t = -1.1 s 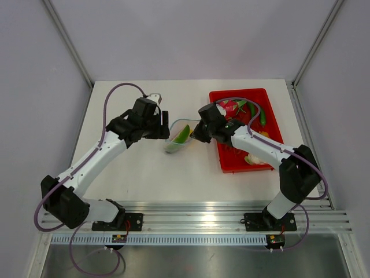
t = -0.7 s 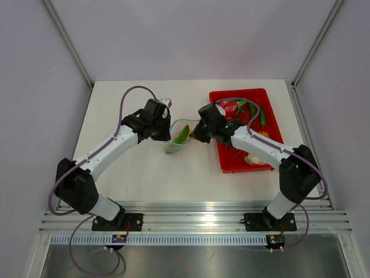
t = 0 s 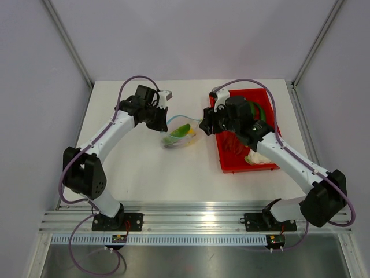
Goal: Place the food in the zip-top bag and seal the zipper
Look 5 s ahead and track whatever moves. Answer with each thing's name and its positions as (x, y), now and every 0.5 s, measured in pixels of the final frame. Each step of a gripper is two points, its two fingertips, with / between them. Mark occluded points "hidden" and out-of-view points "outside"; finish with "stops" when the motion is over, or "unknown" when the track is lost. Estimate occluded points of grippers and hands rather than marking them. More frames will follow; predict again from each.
clear zip-top bag with blue zipper: (181, 132) (184, 131) (184, 131) (184, 131) (186, 132) (188, 133) (188, 135) (187, 135) (188, 135) (185, 136) (183, 139)
toy watermelon slice: (177, 134) (180, 133) (180, 133) (182, 133) (185, 133) (185, 134) (185, 134) (183, 134) (184, 135) (181, 136) (179, 137)
round yellow toy fruit: (190, 133) (192, 134) (193, 134) (195, 135) (197, 139) (198, 140) (198, 141) (198, 140) (199, 141) (197, 141) (194, 144)
purple toy eggplant: (172, 144) (175, 142) (175, 142) (181, 141) (181, 141) (182, 142) (182, 142) (183, 143) (183, 143) (182, 144) (181, 145)
robot's left gripper: (167, 130)/(167, 130) (169, 131)/(169, 131) (169, 131)/(169, 131) (169, 130)/(170, 131) (159, 119)/(171, 125) (195, 119)/(200, 132) (206, 124)/(207, 136) (208, 128)/(208, 132) (208, 130)/(208, 132) (207, 134)/(207, 134) (203, 135)/(203, 135)
robot's right gripper: (200, 126)/(209, 121) (208, 133)/(214, 127) (203, 133)/(208, 126) (203, 129)/(203, 129) (207, 131)/(207, 131) (207, 132)/(207, 132) (207, 132)/(207, 132) (207, 132)/(207, 132) (207, 133)/(207, 133) (207, 137)/(208, 135) (208, 138)/(211, 133)

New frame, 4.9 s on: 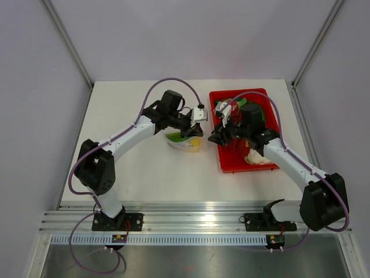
clear zip-top bag with blue zipper: (183, 139) (183, 140) (184, 140) (184, 140) (184, 136) (185, 134) (184, 135) (182, 132) (177, 116) (171, 140) (172, 147)
toy watermelon slice: (179, 137) (179, 137) (180, 137) (181, 137) (182, 137) (179, 136) (178, 136) (177, 133) (172, 116) (167, 140) (167, 147)
round yellow toy fruit: (194, 144) (195, 144) (195, 145) (197, 144) (198, 139) (196, 136) (194, 136) (193, 134) (188, 115) (180, 132) (181, 137)
purple toy eggplant: (181, 145) (181, 145) (181, 145) (182, 145) (182, 143) (178, 142) (177, 143) (175, 142) (172, 123) (164, 130) (163, 136)
robot's left gripper: (203, 135)/(203, 135) (204, 135)/(204, 135) (204, 135)/(204, 135) (204, 134)/(204, 134) (196, 131)/(196, 131) (176, 130)/(176, 130) (161, 132)/(161, 132) (158, 132)/(158, 132) (151, 109)/(151, 109) (138, 110)/(153, 119) (132, 108)/(149, 108)
robot's right gripper: (209, 138)/(212, 133) (203, 138)/(207, 133) (202, 138)/(203, 136) (204, 136)/(204, 136) (207, 131)/(207, 131) (207, 128)/(207, 128) (207, 126)/(207, 126) (205, 124)/(205, 124) (195, 99)/(195, 99) (191, 146)/(198, 138) (211, 122)/(230, 119)

